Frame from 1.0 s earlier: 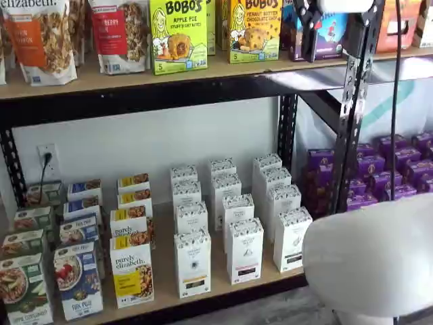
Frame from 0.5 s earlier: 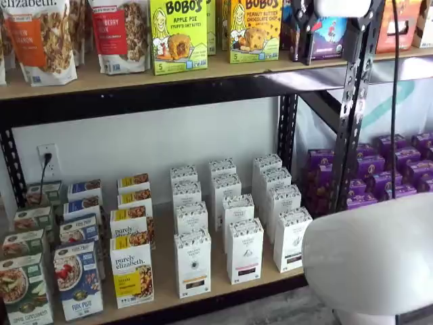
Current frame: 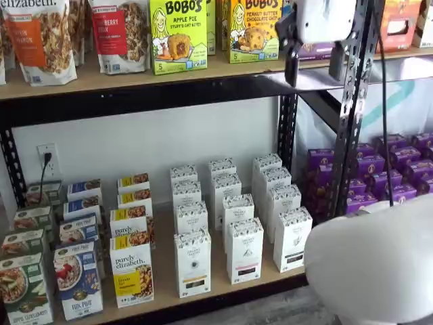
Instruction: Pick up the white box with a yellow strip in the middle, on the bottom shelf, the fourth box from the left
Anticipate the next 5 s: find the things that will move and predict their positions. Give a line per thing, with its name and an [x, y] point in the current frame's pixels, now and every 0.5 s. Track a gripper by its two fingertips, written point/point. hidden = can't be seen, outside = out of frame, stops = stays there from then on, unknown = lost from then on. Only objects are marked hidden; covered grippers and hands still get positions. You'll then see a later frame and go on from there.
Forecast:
gripper: [293, 80]/[333, 75] [264, 120]/[302, 116] [247, 158]/[282, 153] [232, 181]/[266, 174] [219, 195]/[251, 188] [209, 206]/[239, 199] [205, 218]/[235, 212] [200, 229]/[228, 223] [194, 238]/[222, 232] [191, 233]/[217, 227] [191, 230]/[216, 225]

